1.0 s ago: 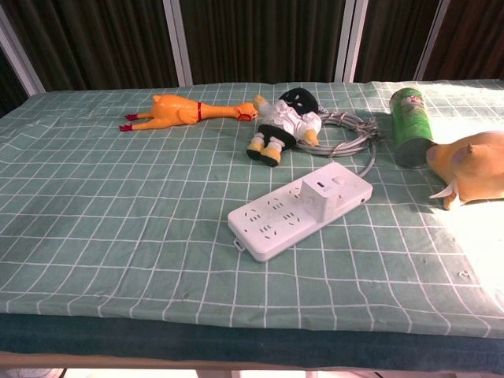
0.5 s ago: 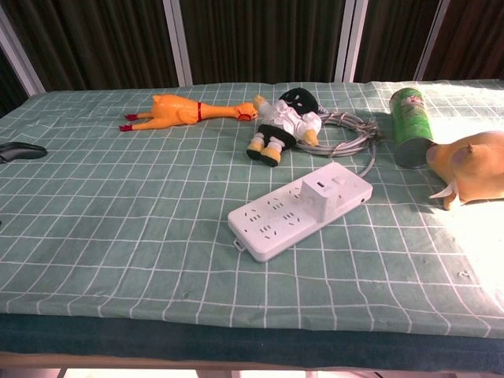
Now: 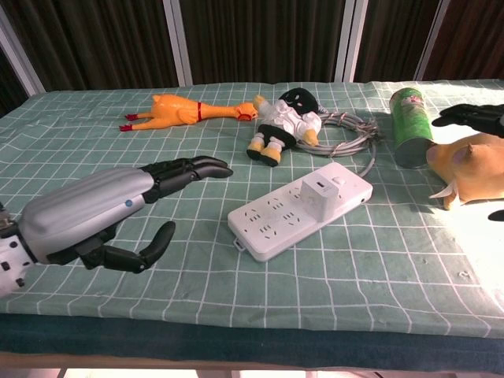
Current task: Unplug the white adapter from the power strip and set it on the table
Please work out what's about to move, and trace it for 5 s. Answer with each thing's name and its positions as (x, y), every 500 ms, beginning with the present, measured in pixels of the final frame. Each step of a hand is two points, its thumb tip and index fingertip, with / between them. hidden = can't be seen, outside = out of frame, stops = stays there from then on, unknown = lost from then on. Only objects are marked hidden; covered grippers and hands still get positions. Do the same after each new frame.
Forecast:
white adapter: (320, 197) (320, 197) (320, 197) (320, 197) (323, 200) (324, 202) (324, 200) (323, 199) (320, 196) (317, 184) (411, 180)
left robot hand: (172, 224)/(233, 172) (235, 234)/(285, 194) (240, 243)/(286, 211) (244, 254)/(291, 224) (246, 264)/(294, 234) (246, 266)/(296, 236) (245, 265)/(295, 235) (243, 266)/(295, 234) (243, 268)/(295, 233) (244, 267)/(295, 234) (228, 229)/(278, 195)
right robot hand: (488, 217)/(432, 124) (411, 220)/(350, 134) (387, 232)/(328, 154) (358, 243)/(299, 165) (345, 234)/(291, 162) (335, 234)/(283, 172) (330, 225)/(295, 187) (328, 223)/(302, 195) (324, 220)/(299, 191) (318, 211)/(295, 179) (420, 206)/(384, 176)

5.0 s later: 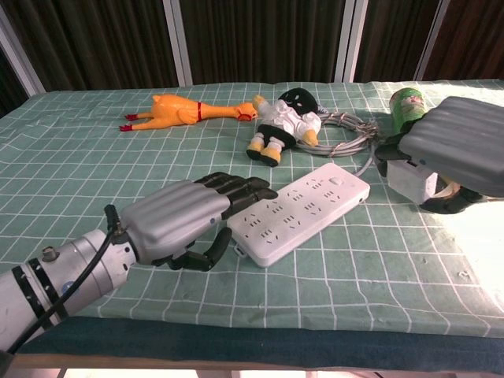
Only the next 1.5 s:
white adapter: (411, 180) (445, 235) (415, 253) (415, 253)
left robot hand: (228, 229)/(278, 195) (209, 216)/(257, 171) (165, 213)/(212, 164) outside
right robot hand: (420, 206)/(384, 176) (464, 255)/(417, 234) (496, 250)/(398, 176) outside

